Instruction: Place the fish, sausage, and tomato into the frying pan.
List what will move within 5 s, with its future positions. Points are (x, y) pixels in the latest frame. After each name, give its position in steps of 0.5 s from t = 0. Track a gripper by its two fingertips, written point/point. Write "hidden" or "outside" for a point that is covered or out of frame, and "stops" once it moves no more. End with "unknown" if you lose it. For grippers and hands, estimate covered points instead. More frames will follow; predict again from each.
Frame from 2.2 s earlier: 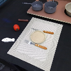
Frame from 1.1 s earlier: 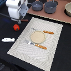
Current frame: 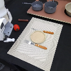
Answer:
white toy fish: (8, 40) (8, 40) (8, 40) (8, 40) (8, 40) (8, 40) (9, 35) (15, 24) (23, 10) (28, 2) hidden
gripper: (5, 38)/(9, 29) (6, 40)/(9, 32) (8, 42)/(10, 34) (8, 43)/(11, 35) (8, 43)/(10, 36) (8, 41)/(9, 39) (9, 37)/(10, 34) (16, 23)/(16, 20) (25, 6)/(24, 4) outside outside

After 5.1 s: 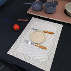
white toy fish: hidden hidden (36, 0) (37, 3) (37, 6) stops
gripper: outside outside outside (39, 0)/outside outside outside outside (26, 8)/(24, 2) (20, 13)/(23, 7) (16, 16)/(24, 11) (14, 21)/(23, 17)

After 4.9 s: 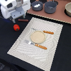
red tomato: (17, 28) (17, 28) (17, 28) (17, 28) (17, 28) (18, 27) (20, 20) (27, 8) (33, 1) (37, 0) (39, 0)
gripper: (15, 20)/(23, 16) (13, 25)/(22, 21) (11, 27)/(20, 23) (11, 28)/(20, 25) (12, 29)/(21, 26) (15, 29)/(20, 27) (17, 22)/(23, 20) (24, 9)/(29, 6) (30, 2)/outside outside (38, 0)/outside

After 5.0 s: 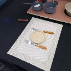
red tomato: (39, 0) (40, 5) stops
gripper: (38, 0)/outside (37, 3)/outside outside outside (31, 5)/(34, 0) (26, 13)/(29, 7) (24, 17)/(26, 11) (23, 20)/(25, 15) (23, 22)/(25, 17) (23, 22)/(25, 18) (23, 21)/(24, 20)

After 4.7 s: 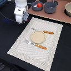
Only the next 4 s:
brown sausage: (23, 20) (24, 20) (26, 12) (30, 3) hidden hidden (36, 0) (37, 0) (36, 4)
gripper: (23, 22)/(24, 19) (24, 20)/(24, 19) (25, 13)/(26, 12) (31, 2)/(31, 1) outside outside outside outside outside

